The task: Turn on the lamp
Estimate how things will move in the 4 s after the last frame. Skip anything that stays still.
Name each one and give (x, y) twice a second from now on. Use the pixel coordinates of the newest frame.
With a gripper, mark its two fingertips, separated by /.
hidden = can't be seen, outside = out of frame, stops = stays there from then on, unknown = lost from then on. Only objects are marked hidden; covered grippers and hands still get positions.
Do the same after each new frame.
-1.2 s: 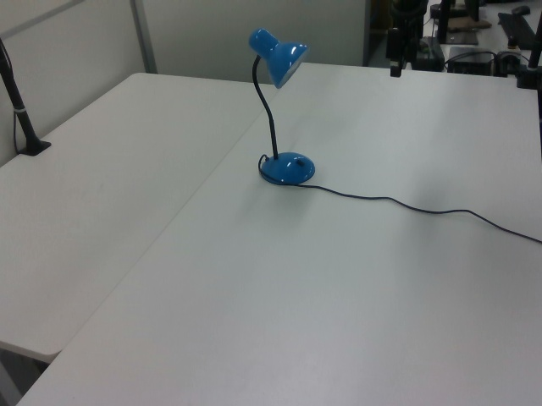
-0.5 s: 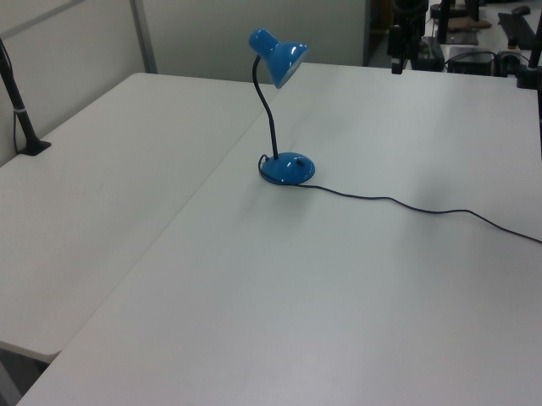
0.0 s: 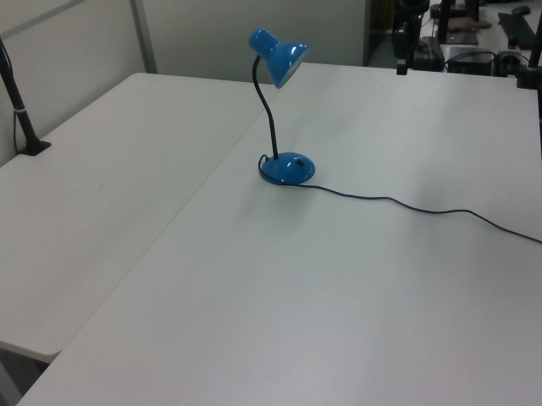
gripper: (408, 67)/(401, 74) (394, 77)/(394, 77) (354, 117)/(354, 117) (318, 149)/(318, 149) (305, 147)/(305, 147) (301, 156)/(301, 157) (295, 162)/(295, 162) (292, 160)/(292, 160) (321, 145)/(321, 146)

